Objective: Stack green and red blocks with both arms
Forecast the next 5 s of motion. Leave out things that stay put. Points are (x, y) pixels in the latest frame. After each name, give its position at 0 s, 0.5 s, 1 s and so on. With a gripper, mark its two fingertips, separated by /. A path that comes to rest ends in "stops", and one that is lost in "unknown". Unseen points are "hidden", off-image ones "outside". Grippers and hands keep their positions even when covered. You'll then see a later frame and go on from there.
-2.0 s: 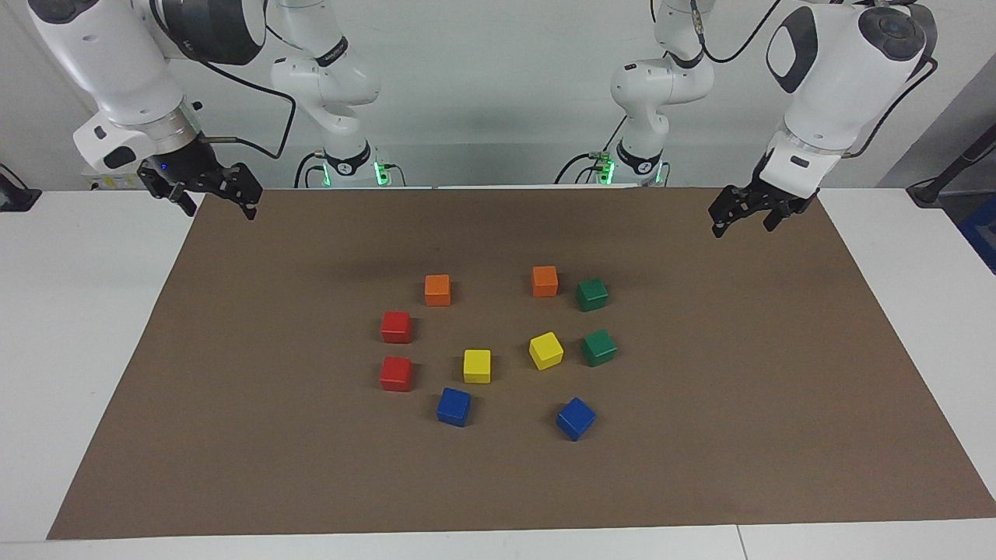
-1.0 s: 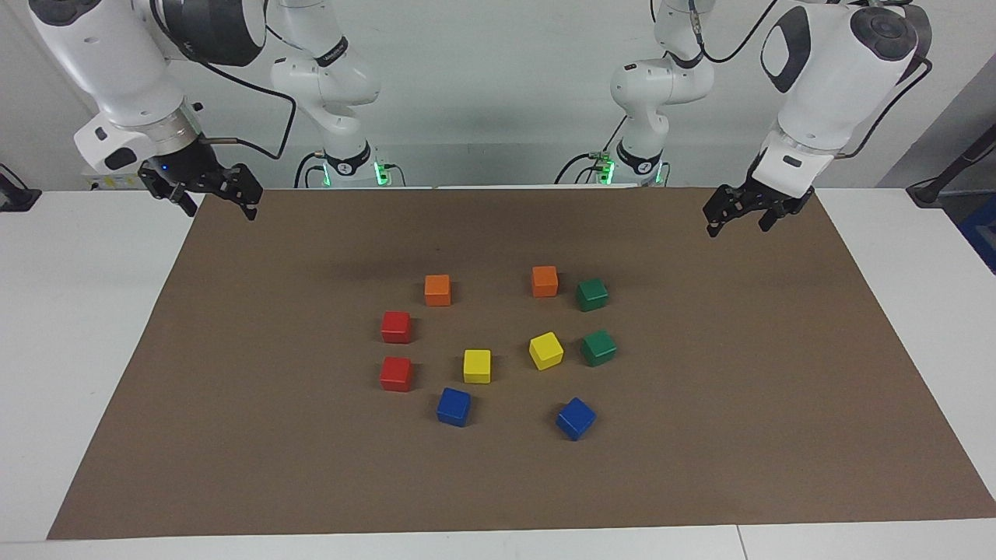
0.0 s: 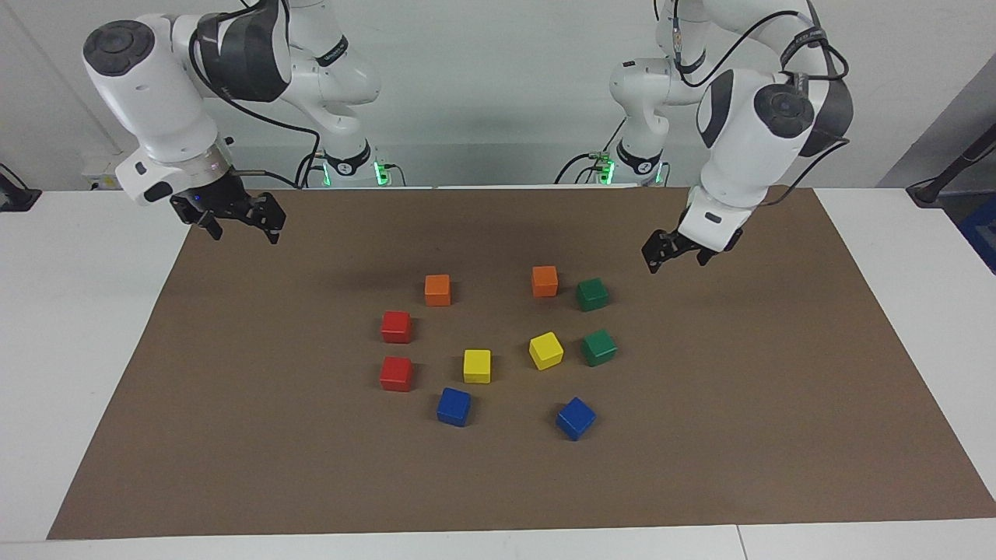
green block: (591, 294) (591, 294) (591, 294) (591, 294) (591, 294) (591, 294) (591, 294) (591, 294) (591, 294) (635, 297) (718, 305)
robot's left gripper: (655, 270)/(699, 262) (612, 287)/(651, 275) (598, 297)/(633, 282) (584, 297)/(620, 283) (571, 295)/(609, 286) (571, 296)/(609, 288) (572, 298)/(609, 289) (574, 299)/(607, 289) (580, 299)/(601, 292) (619, 299)/(641, 292) (707, 305)/(730, 303)
robot's right gripper: (221, 236)/(273, 240) (269, 257)/(319, 262) (337, 281)/(383, 287) (360, 310)/(404, 316) (368, 323)/(412, 329) (372, 323)/(414, 329) (371, 321)/(413, 326) (372, 320)/(413, 325) (372, 320)/(413, 325) (376, 321)/(416, 326) (381, 326)/(405, 329)

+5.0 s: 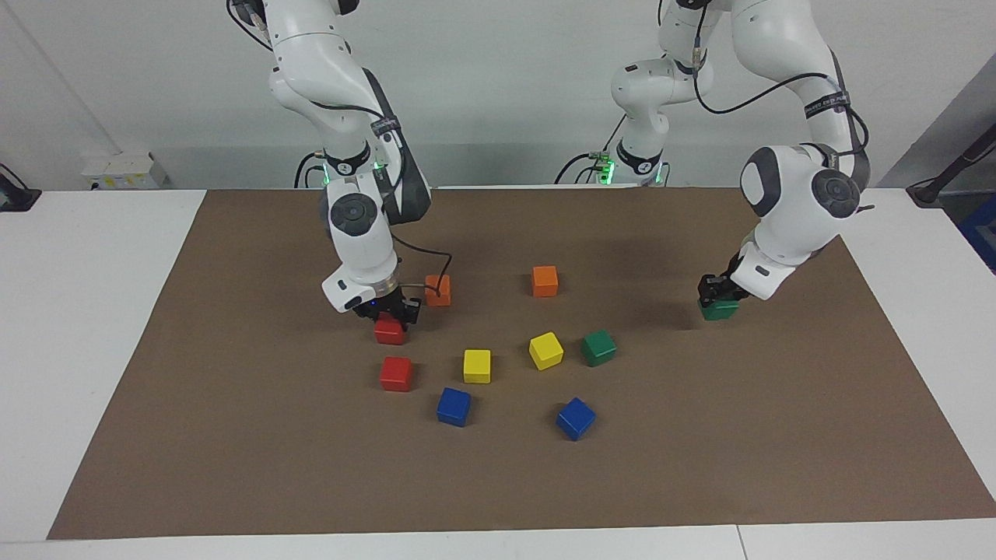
red block: (389, 328) (336, 333) (283, 337) (266, 322) (274, 318) (274, 321) stops
green block: (719, 305) (735, 318) (750, 331) stops
robot's left gripper: (707, 305)/(731, 303) (730, 322)/(754, 321) (738, 330)/(762, 328) (735, 331)/(758, 329) (732, 333)/(754, 330) (726, 336)/(759, 331) (705, 335)/(746, 326) (621, 336)/(658, 320) (590, 349)/(627, 333) (587, 352)/(624, 337) (583, 356)/(620, 340)
robot's right gripper: (381, 326)/(405, 329) (352, 333)/(378, 335) (275, 335)/(302, 334) (258, 319)/(284, 319) (265, 314)/(290, 314) (264, 318)/(289, 317) (265, 321)/(290, 321) (267, 323)/(291, 323) (256, 321)/(298, 321) (251, 324)/(294, 324) (246, 319)/(293, 321)

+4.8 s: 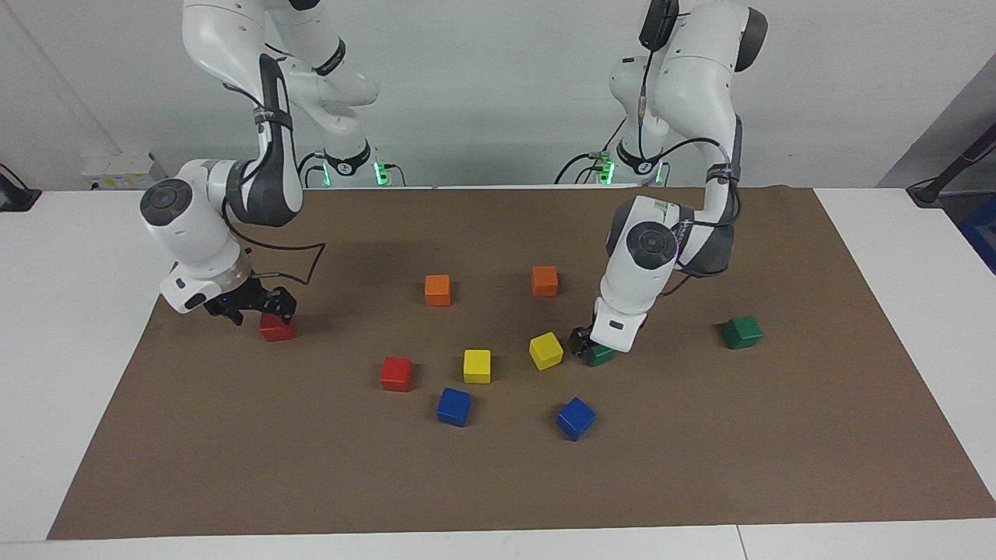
red block: (397, 373) (397, 373) (397, 373) (397, 373) (397, 373) (397, 373) (397, 373) (397, 373) (396, 374) (363, 366) (314, 351)
green block: (599, 347) (599, 347) (599, 347) (601, 345) (656, 325) (722, 315) (762, 315) stops
robot's left gripper: (581, 355)/(619, 340) (582, 357)/(619, 342) (582, 361)/(618, 345) (587, 357)/(609, 347) (643, 331)/(666, 323) (713, 317)/(738, 314) (747, 322)/(771, 318) (748, 327)/(772, 323) stops
robot's right gripper: (242, 322)/(287, 322) (287, 319)/(336, 320) (305, 321)/(354, 322) (318, 340)/(368, 339) (344, 361)/(393, 360) (368, 370)/(415, 372) (371, 377)/(416, 380) (374, 376)/(418, 378) (385, 376)/(410, 378) (367, 374)/(393, 376) (300, 353)/(329, 353)

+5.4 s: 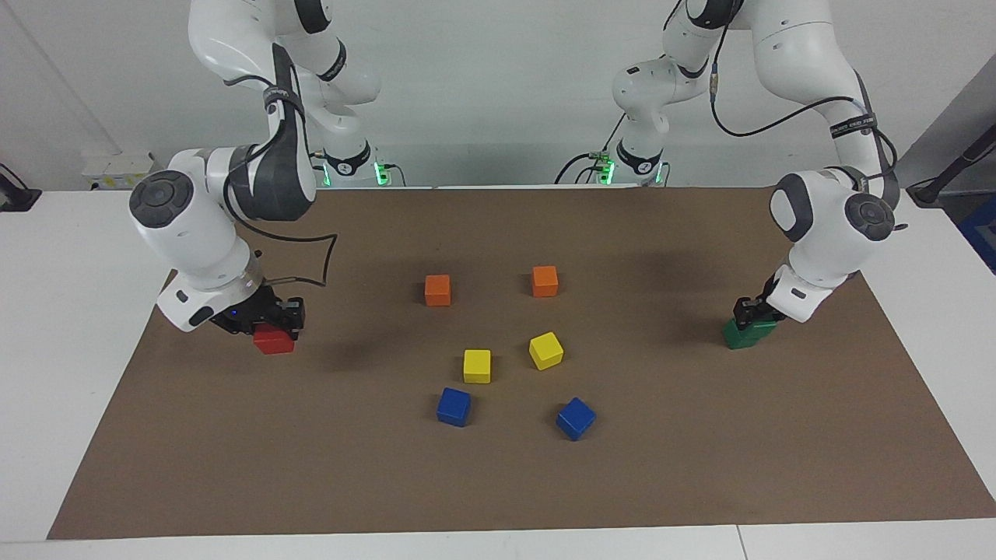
red block: (274, 338) (274, 305) (260, 294) (257, 297) (258, 307) stops
robot's left gripper: (743, 327)/(767, 325) (742, 326)/(766, 323) (741, 325)/(764, 322) (742, 327)/(766, 323) (734, 326)/(774, 320) (739, 318)/(780, 312) (751, 272)/(797, 266) (729, 237)/(778, 233) (726, 236)/(774, 233) (730, 242)/(779, 240) (730, 243)/(779, 241)
robot's right gripper: (264, 338)/(294, 336) (266, 304)/(294, 303) (254, 296)/(280, 296) (250, 300)/(277, 298) (250, 309)/(277, 307) (251, 311)/(277, 309) stops

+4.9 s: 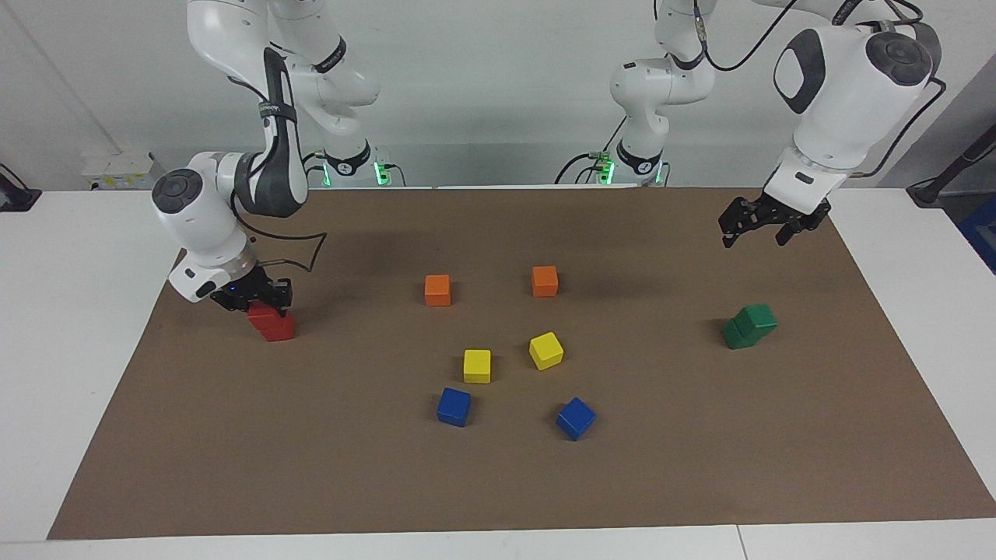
robot's right gripper: (257, 316)/(283, 315) (256, 316)/(281, 314) (257, 316)/(283, 314) (257, 316)/(283, 314) (257, 316)/(283, 314) (247, 314)/(291, 311) (244, 315)/(289, 312) (228, 318)/(277, 315) (208, 292)/(262, 288) (198, 217)/(255, 214) (192, 210)/(250, 207)

